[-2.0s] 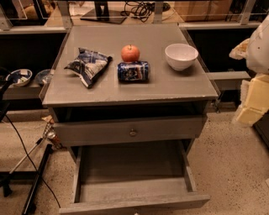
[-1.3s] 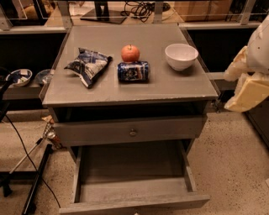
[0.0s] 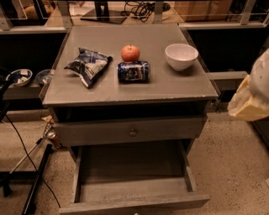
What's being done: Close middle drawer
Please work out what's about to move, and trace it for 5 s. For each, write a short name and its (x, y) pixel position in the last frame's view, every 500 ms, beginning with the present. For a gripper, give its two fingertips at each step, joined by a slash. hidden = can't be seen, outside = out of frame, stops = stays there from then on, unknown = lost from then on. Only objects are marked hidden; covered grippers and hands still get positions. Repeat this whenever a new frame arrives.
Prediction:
robot gripper: (230, 114)/(229, 107) (223, 133)/(221, 128) (219, 143)/(216, 138) (215, 157)/(212, 151) (203, 177)/(201, 171) (195, 184)/(192, 178) (191, 196)/(189, 190) (190, 209)/(188, 203) (189, 213)/(187, 211) (187, 213)/(185, 213) (182, 213)/(180, 213)

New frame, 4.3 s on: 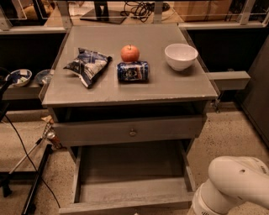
gray wooden drawer with knob: (134, 178) (134, 178) (134, 178) (134, 178) (134, 178) (134, 177) (133, 177) (133, 176) (133, 174) (133, 173) (133, 172)
robot gripper: (189, 213)/(187, 213) (183, 213)/(182, 213) (180, 213)/(178, 213) (178, 213)/(176, 213) (174, 213)/(173, 213) (171, 213)/(170, 213) (169, 213)/(168, 211) (167, 213)/(166, 209) (165, 209)/(164, 205) (163, 204)/(162, 201) (161, 199)/(159, 196)

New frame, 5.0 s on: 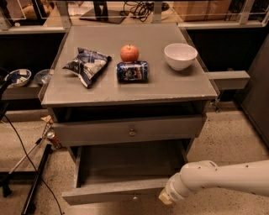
gray wooden drawer with knob: (133, 172) (133, 172) (133, 172) (133, 172) (133, 172) (133, 170) (132, 169) (132, 169) (132, 168) stops
robot gripper: (161, 199)/(159, 196) (161, 200)/(160, 196) (162, 200)/(160, 197) (162, 201)/(161, 198) (163, 205)/(162, 202) (160, 200)/(159, 196) (159, 198)/(158, 194) (158, 197)/(157, 193) (156, 193)/(155, 190) (154, 190)/(153, 187) (154, 188)/(153, 185)

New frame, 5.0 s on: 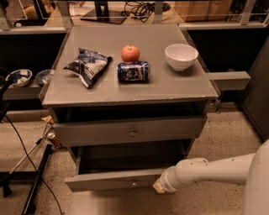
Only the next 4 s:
gray wooden drawer with knob: (132, 165) (132, 164) (132, 163) (132, 163) (132, 161) (131, 158) (131, 156) (131, 155) (131, 154)
robot gripper: (154, 188)/(153, 185) (154, 185)/(153, 182) (153, 182)/(153, 179) (153, 181)/(152, 178) (152, 178)/(151, 175) (150, 172)/(149, 169) (149, 168)/(148, 165) (149, 165)/(148, 162) (147, 161)/(146, 158)

